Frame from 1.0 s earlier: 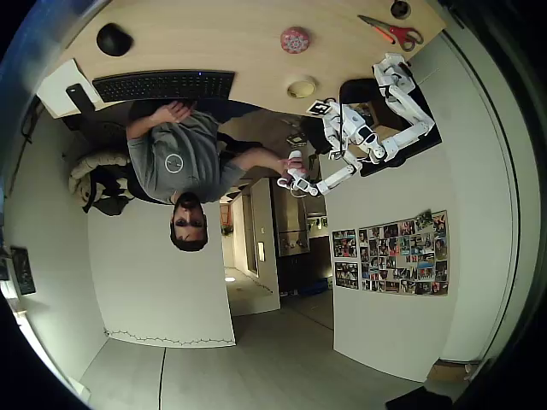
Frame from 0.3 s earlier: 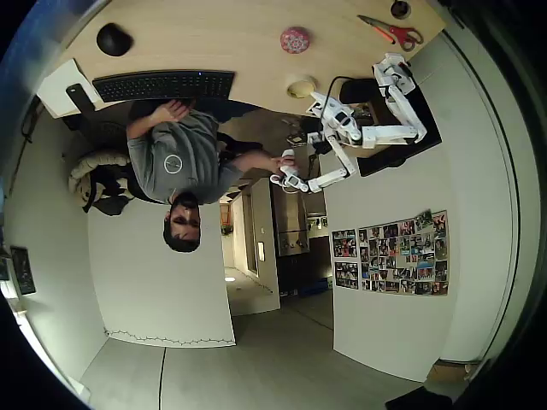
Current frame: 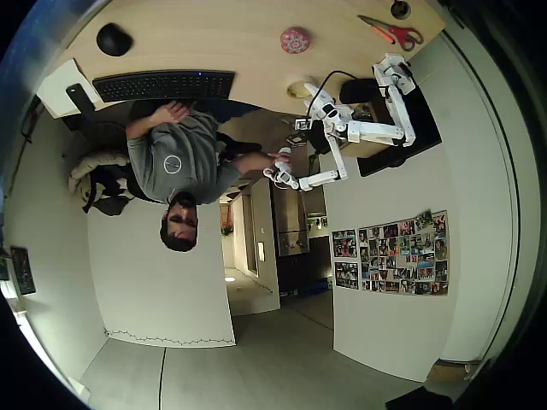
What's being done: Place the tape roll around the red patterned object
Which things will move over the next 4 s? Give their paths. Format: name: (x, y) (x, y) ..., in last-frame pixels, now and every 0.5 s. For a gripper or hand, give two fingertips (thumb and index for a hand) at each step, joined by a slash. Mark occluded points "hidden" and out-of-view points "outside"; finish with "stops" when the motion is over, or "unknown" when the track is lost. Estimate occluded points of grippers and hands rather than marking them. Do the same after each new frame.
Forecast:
beige tape roll: (301, 87) (301, 87) (300, 88) (301, 87) (309, 93) (310, 76) (304, 45) (292, 42) (293, 40)
white robot gripper: (305, 84)/(305, 98) (303, 81)/(301, 96) (305, 75)/(301, 90) (306, 71)/(303, 83) (315, 78)/(314, 89) (322, 61)/(319, 71) (320, 32)/(315, 40) (309, 35)/(301, 44) (315, 40)/(300, 58)
human hand on the right: (273, 169)/(289, 159) (271, 165)/(288, 155) (271, 163)/(287, 153) (272, 165)/(288, 155) (282, 172)/(299, 163) (279, 169)/(298, 158) (264, 160)/(285, 147) (261, 166)/(284, 154) (274, 179)/(297, 166)

